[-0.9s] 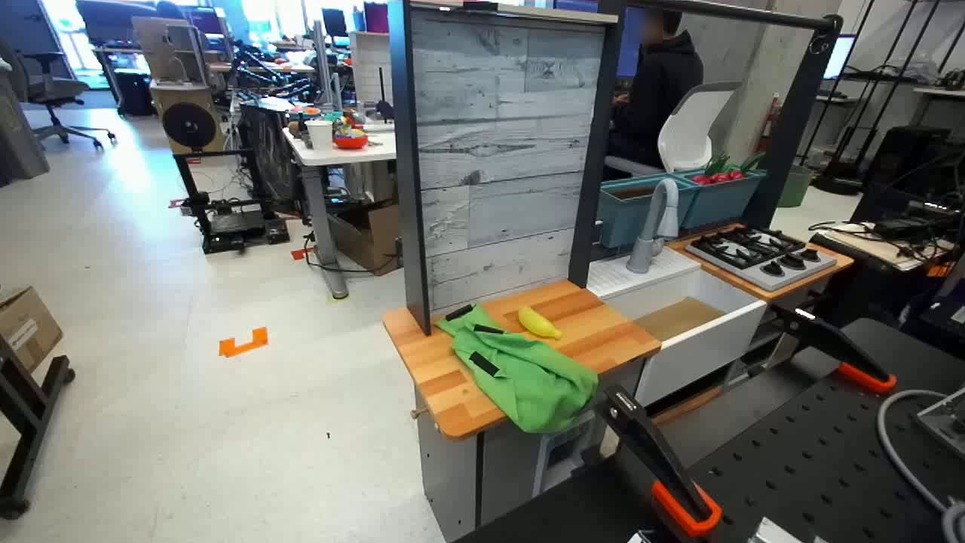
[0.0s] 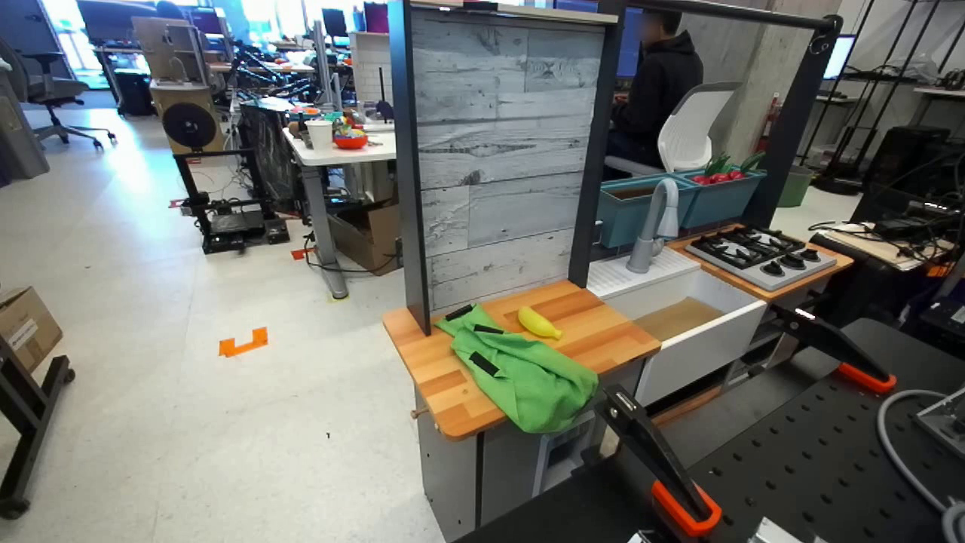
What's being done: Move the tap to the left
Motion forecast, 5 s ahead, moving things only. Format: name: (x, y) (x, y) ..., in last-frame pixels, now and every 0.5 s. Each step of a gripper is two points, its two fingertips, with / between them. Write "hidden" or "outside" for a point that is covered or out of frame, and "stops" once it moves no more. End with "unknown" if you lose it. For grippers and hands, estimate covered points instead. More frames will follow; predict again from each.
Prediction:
gripper: outside outside outside outside outside outside/(944, 28) (867, 39)/(822, 49) (782, 88)/(732, 88) (747, 124)/(699, 121) (722, 154)/(677, 151) (706, 179)/(663, 176)

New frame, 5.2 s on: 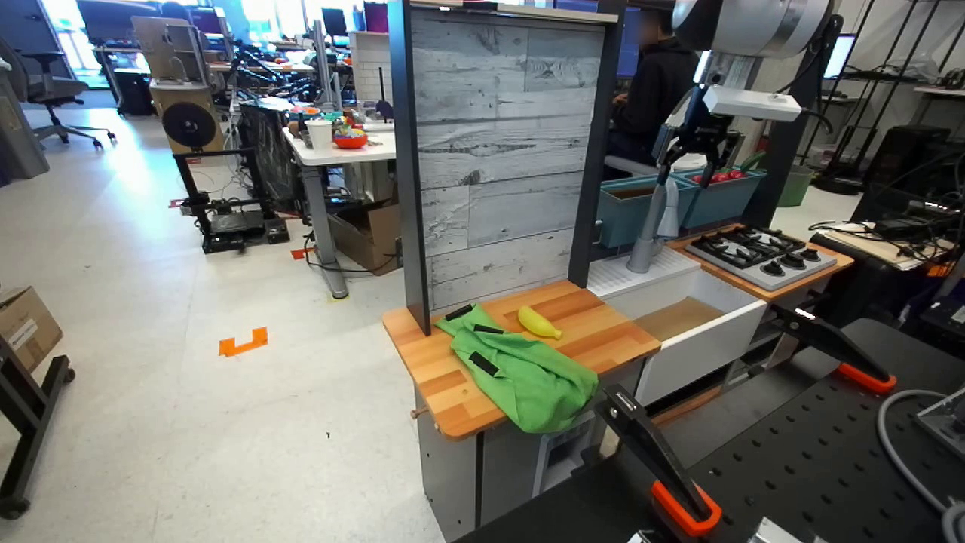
gripper: (702, 187)/(662, 185) (680, 201)/(665, 201) (675, 202)/(664, 201) (671, 202)/(660, 201) (662, 201)/(651, 199) (653, 199)/(642, 196) (649, 198)/(638, 194) (650, 199)/(616, 186) (649, 198)/(608, 182) (654, 198)/(613, 181) (672, 178)/(631, 160)

